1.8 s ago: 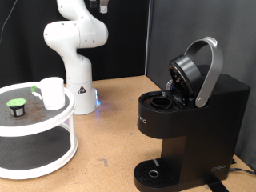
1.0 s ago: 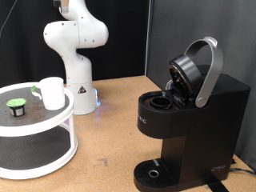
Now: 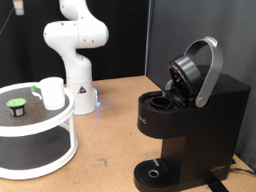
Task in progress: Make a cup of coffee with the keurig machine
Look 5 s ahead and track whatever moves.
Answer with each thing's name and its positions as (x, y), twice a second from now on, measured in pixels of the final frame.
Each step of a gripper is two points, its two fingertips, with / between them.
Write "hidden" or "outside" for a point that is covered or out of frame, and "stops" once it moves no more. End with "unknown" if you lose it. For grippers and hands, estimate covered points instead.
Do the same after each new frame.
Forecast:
white robot gripper: (20, 14)/(18, 8) (18, 16)/(11, 9) (32, 28)/(10, 20) (34, 32)/(6, 30) (33, 33)/(3, 33) (27, 34)/(0, 35) (24, 49)/(0, 48) (23, 63)/(0, 61) (23, 73)/(0, 70) (23, 84)/(0, 79) (25, 95)/(0, 90)

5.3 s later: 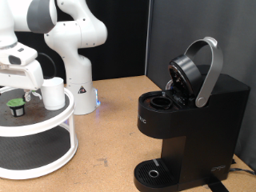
coffee pod with green top: (17, 107) (17, 107) (15, 107) (13, 105) (10, 94) (24, 88) (40, 82) (56, 74) (75, 63) (94, 59) (112, 59)
white robot gripper: (26, 101)/(0, 95) (28, 106)/(0, 100) (25, 107)/(2, 103) (22, 106)/(3, 102) (18, 93)/(1, 91) (29, 86)/(15, 86) (43, 81)/(32, 82) (56, 73)/(49, 74) (74, 63)/(69, 63) (92, 60)/(90, 59) (110, 60)/(107, 59)

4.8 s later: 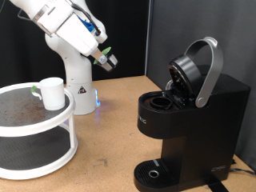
coffee pod with green top: (107, 60) (119, 57) (140, 53) (143, 51) (151, 67) (156, 81) (156, 94) (158, 98) (160, 101) (162, 103) (162, 104)
white robot gripper: (105, 62)/(102, 60) (118, 57)/(114, 56) (141, 53)/(133, 53) (144, 51)/(136, 52) (152, 68)/(144, 65) (158, 82)/(149, 78) (157, 95)/(149, 90) (160, 99)/(152, 93) (164, 103)/(154, 95) (167, 103)/(153, 92) (166, 93)/(151, 84)

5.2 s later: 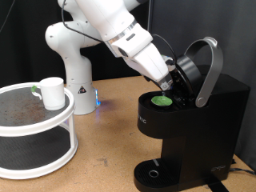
white robot gripper: (166, 89)/(150, 80) (165, 75)/(154, 68) (159, 46)/(147, 42) (158, 36)/(146, 33) (187, 26)/(170, 24) (216, 23)/(195, 21) (237, 28)/(214, 25) (243, 37)/(224, 34) (231, 43)/(223, 41) (218, 43)/(214, 41) (207, 38)/(203, 37)

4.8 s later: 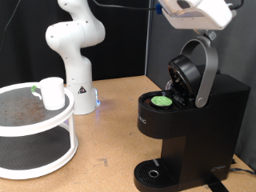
black Keurig lid with silver handle: (193, 72) (187, 74) (180, 78) (174, 87) (172, 94) stops
white robot gripper: (212, 39)/(208, 38) (199, 39)/(195, 38) (180, 45)/(176, 44) (158, 63)/(155, 61) (149, 87)/(146, 84) (159, 88)/(156, 85) (161, 87)/(158, 84) (153, 82)/(151, 80) (142, 73)/(140, 71) (129, 70)/(128, 68) (115, 65)/(115, 62)

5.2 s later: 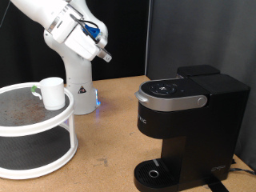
white robot gripper: (109, 61)/(110, 58) (91, 60)/(92, 58) (75, 59)/(77, 57) (63, 56)/(64, 53) (40, 49)/(42, 46) (28, 54)/(31, 51) (25, 69)/(31, 66) (23, 86)/(34, 82) (25, 88)/(35, 84) (28, 90)/(35, 86) (30, 92)/(35, 88)

